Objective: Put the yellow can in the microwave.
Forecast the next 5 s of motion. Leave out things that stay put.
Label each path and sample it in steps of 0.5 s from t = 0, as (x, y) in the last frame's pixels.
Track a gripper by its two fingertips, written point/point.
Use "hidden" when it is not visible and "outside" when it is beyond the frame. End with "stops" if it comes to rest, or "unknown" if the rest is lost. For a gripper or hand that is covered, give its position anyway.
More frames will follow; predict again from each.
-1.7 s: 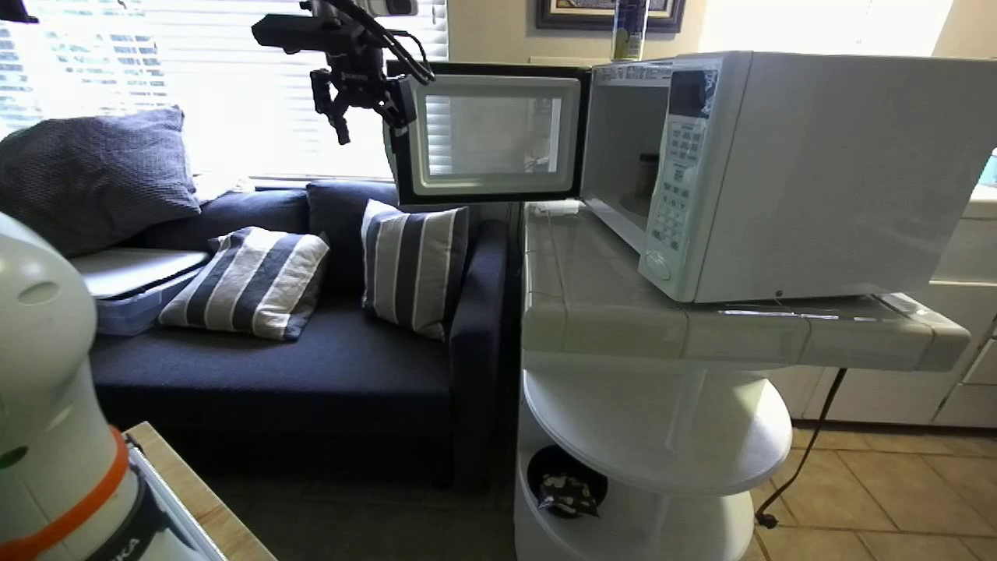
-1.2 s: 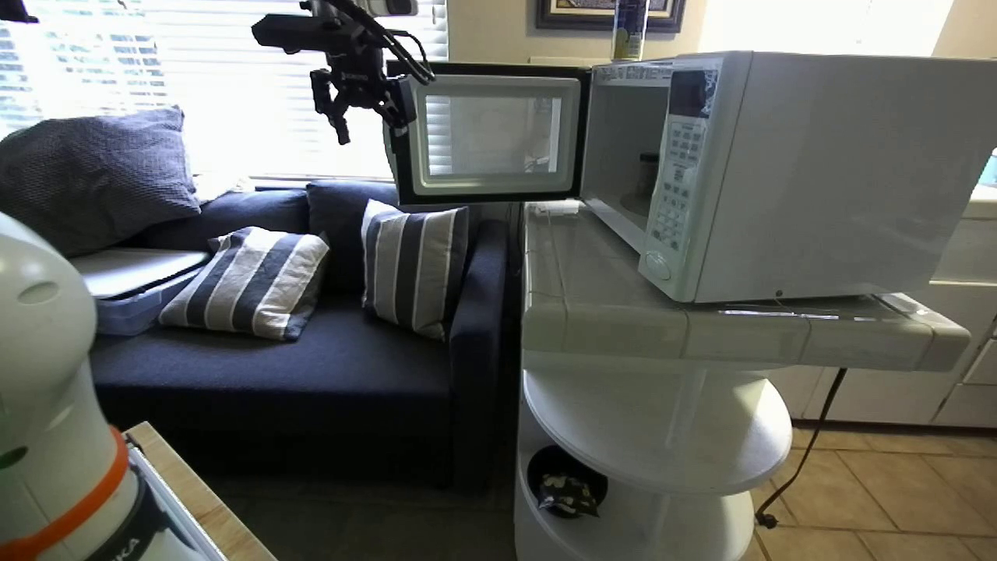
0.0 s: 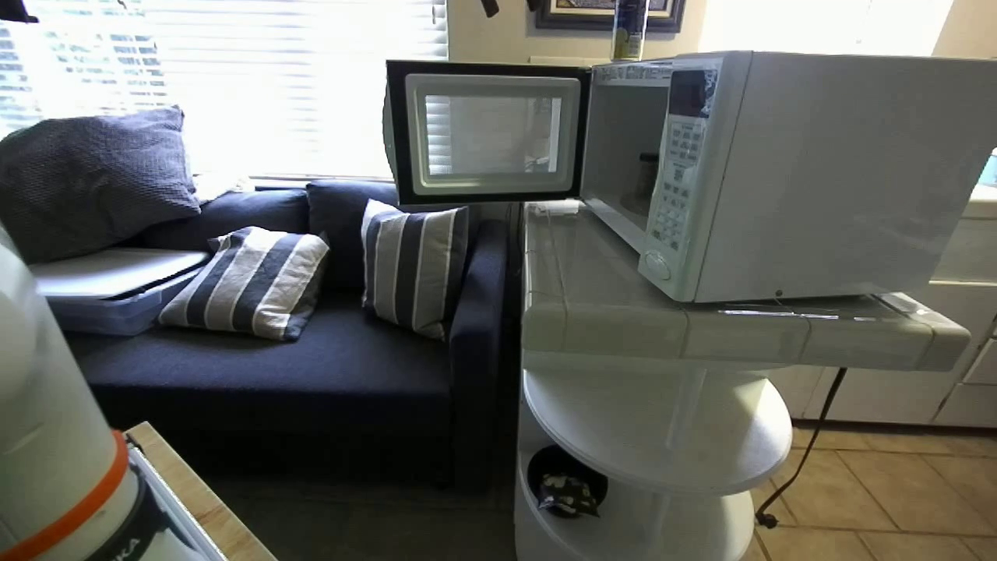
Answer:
yellow and blue can: (631, 16) (631, 16) (631, 16) (631, 16) (631, 16) (631, 16) (631, 16) (631, 16) (631, 16) (605, 12) (571, 24)
gripper: (537, 8)/(497, 15) outside outside outside outside outside (637, 1)/(617, 2) (647, 3)/(627, 7) (651, 2)/(638, 6) outside (580, 5)/(581, 6)

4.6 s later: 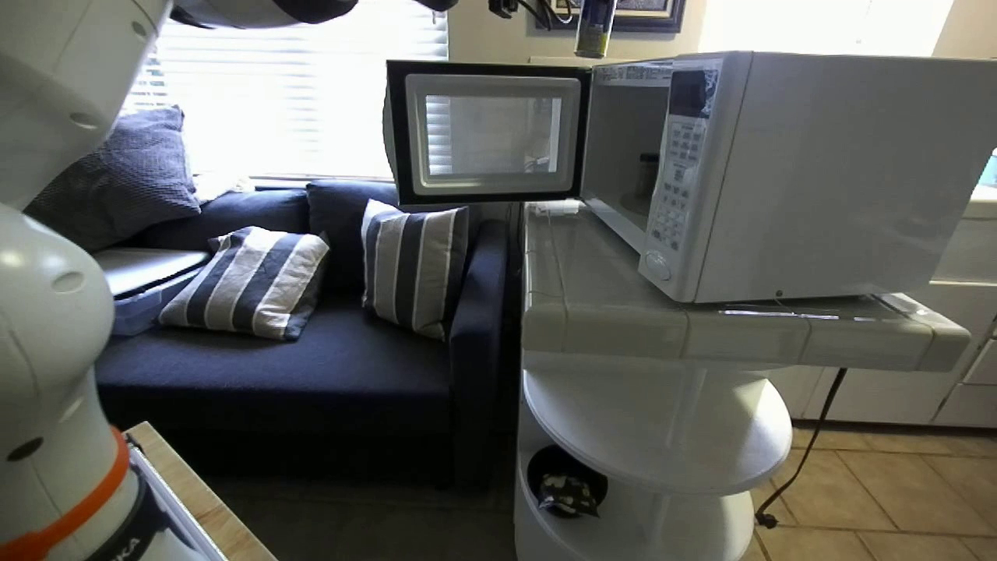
yellow and blue can: (598, 11) (565, 27) (568, 49) (578, 71) (589, 96) (593, 112) (594, 118) (596, 140) (614, 149) (632, 151) (641, 159)
gripper: outside (575, 13)/(577, 14) (575, 45)/(575, 46) (592, 59)/(588, 61) (608, 88)/(598, 89) (612, 109)/(600, 110) (612, 110)/(599, 110) (614, 131)/(601, 131) (627, 144)/(615, 139) (646, 143)/(635, 136) (666, 147)/(656, 139)

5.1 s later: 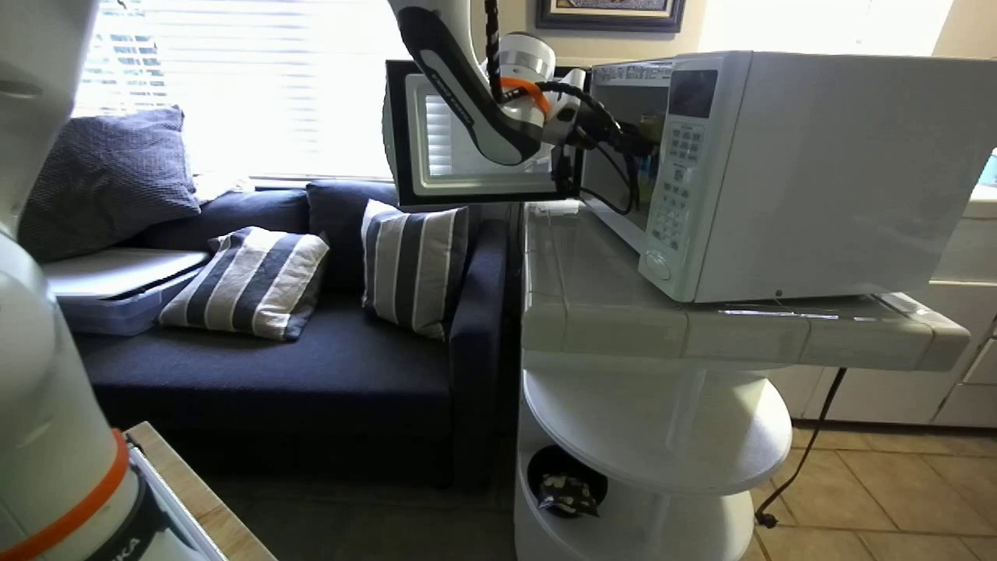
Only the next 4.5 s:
gripper: (669, 149)/(659, 141) (669, 151)/(659, 143) (667, 160)/(658, 151) (667, 161)/(658, 152) (668, 156)/(654, 143) (654, 158)/(641, 149) (615, 155)/(600, 152) (586, 133)/(564, 138) (577, 83)/(546, 88) (584, 31)/(550, 37)

